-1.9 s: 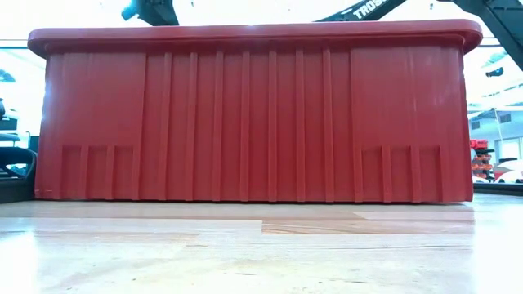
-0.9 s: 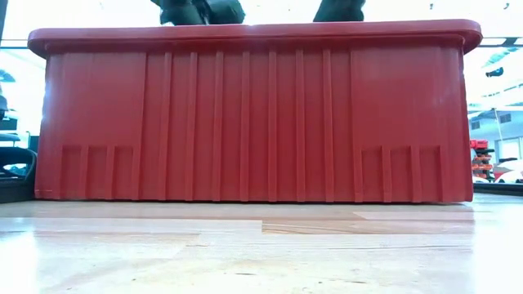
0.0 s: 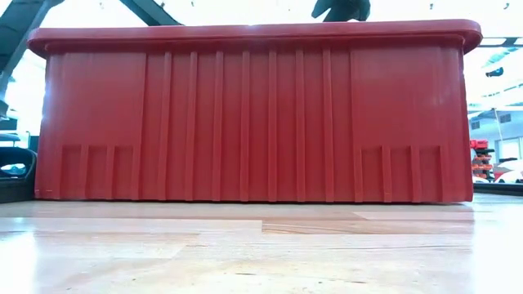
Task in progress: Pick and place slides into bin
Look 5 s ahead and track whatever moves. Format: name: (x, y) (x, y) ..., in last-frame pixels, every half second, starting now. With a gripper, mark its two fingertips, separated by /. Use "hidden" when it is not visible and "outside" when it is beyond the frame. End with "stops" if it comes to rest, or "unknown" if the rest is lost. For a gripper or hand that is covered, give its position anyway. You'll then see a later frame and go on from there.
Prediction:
black slide sandal: (10, 176) (10, 176) (10, 176) (10, 176) (10, 176) (10, 176) (10, 176) (10, 176) (7, 158) hidden hidden
left gripper: (221, 127)/(239, 124) (196, 65)/(222, 64) outside outside outside outside outside (2, 157)/(0, 162) outside outside outside
right gripper: (314, 16)/(328, 29) (315, 19)/(328, 29) (306, 11)/(314, 24) outside outside outside outside outside outside outside outside

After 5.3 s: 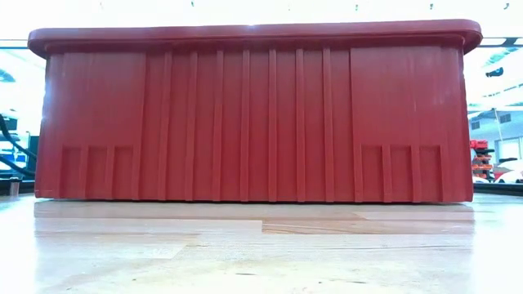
right gripper: outside outside outside outside outside outside outside (206, 73)/(217, 76) (213, 109)/(225, 111) (215, 125)/(228, 125) (217, 140)/(231, 140)

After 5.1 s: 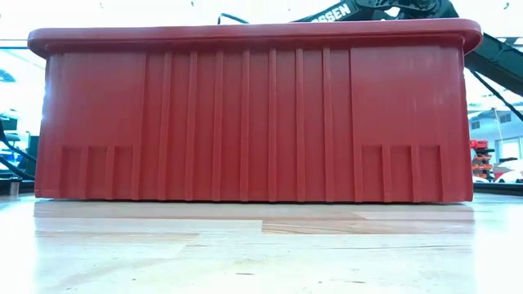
right gripper: (217, 143)/(232, 143) (216, 128)/(232, 128) (214, 113)/(232, 114) (212, 98)/(232, 100) (210, 113)/(230, 114) (210, 123)/(230, 123) (217, 126)/(237, 126) (226, 132)/(247, 132) (228, 133)/(253, 133) (226, 111)/(251, 113) (223, 90)/(249, 92)

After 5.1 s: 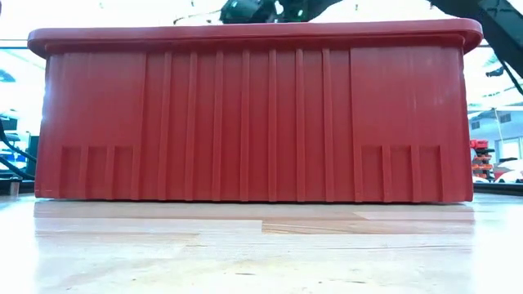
left gripper: outside outside outside outside (109, 16)/(151, 4) (109, 17)/(152, 2) (85, 37)/(93, 33) (85, 45)/(101, 35) (85, 52)/(110, 38) (86, 60)/(112, 42) (90, 64)/(108, 46)
right gripper: (222, 86)/(248, 88) (190, 39)/(216, 45) outside outside outside outside (417, 16)/(425, 17) (419, 23)/(431, 31) (421, 31)/(436, 45) (415, 39)/(433, 57) (416, 45)/(431, 64)

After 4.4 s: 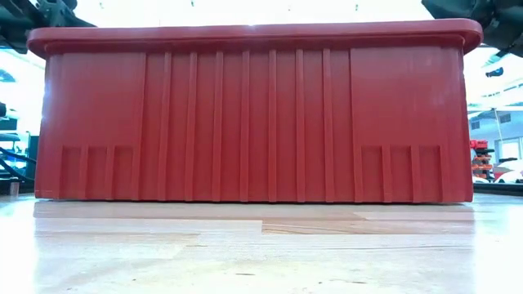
left gripper: (85, 59)/(113, 41) (89, 63)/(109, 45) (93, 65)/(106, 49) (95, 63)/(104, 52) stops
right gripper: (415, 38)/(433, 56) (416, 44)/(431, 63) (418, 50)/(429, 67) (421, 55)/(428, 66) stops

